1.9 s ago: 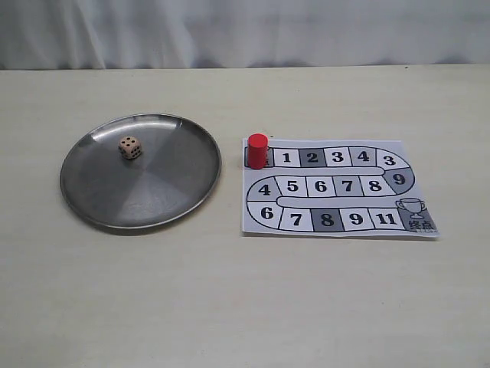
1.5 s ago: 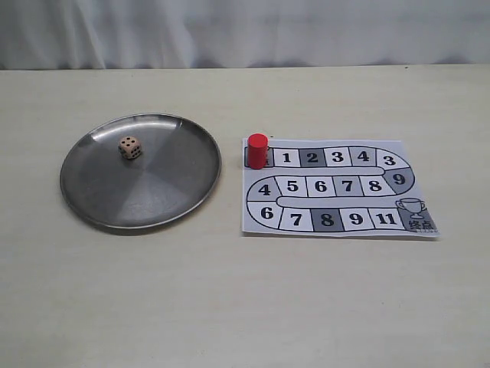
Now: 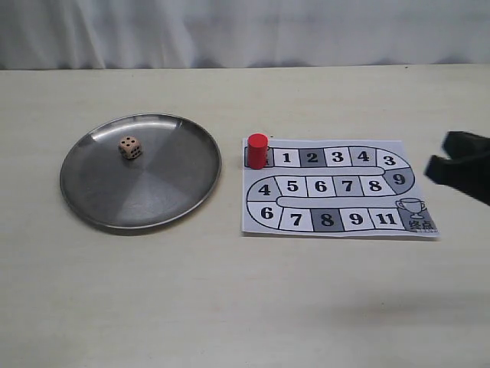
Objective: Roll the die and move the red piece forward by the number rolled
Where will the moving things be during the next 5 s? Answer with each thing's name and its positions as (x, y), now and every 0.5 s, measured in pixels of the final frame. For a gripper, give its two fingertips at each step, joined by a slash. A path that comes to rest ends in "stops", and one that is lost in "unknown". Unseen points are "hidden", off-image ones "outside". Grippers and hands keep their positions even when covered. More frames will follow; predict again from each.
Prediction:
wooden die: (130, 148) (130, 148) hidden hidden (354, 144) (344, 158) (331, 177) (324, 186) (323, 191) (321, 195) (321, 195)
robot's right gripper: (460, 135)/(464, 135) (244, 149)/(269, 142) (113, 146)/(153, 129) (123, 149)/(142, 139) (317, 110)/(338, 103) (328, 154)/(349, 148) (308, 149)/(353, 137) (322, 99)/(365, 86) (358, 113)/(362, 112) (343, 204)/(346, 203) (331, 202)/(334, 202)

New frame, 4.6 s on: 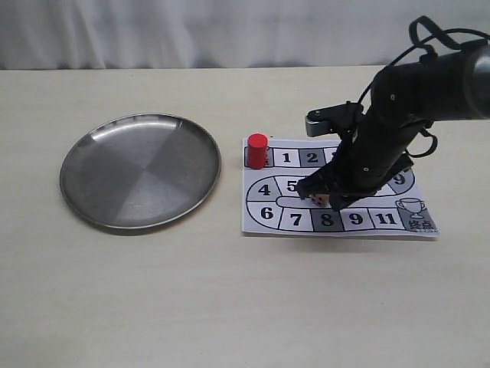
red cylindrical game piece: (257, 151) (257, 151) (257, 151) (257, 151) (260, 132) (263, 112) (266, 93) (277, 124) (285, 144) stops
robot's right gripper: (336, 204)/(339, 203) (331, 202)/(334, 202) (323, 163)/(326, 162) (241, 137)/(283, 119) (242, 156)/(271, 142) (246, 153)/(265, 144) (254, 99)/(276, 91) (273, 131)/(294, 125) (273, 149)/(293, 143) (274, 157)/(298, 150) (299, 19)/(304, 18)

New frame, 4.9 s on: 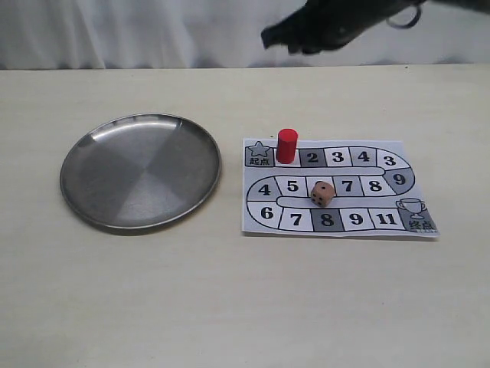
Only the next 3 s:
robot's right gripper: (288, 52)/(298, 50) (409, 20)/(414, 19) (480, 213)/(484, 212) outside outside outside outside

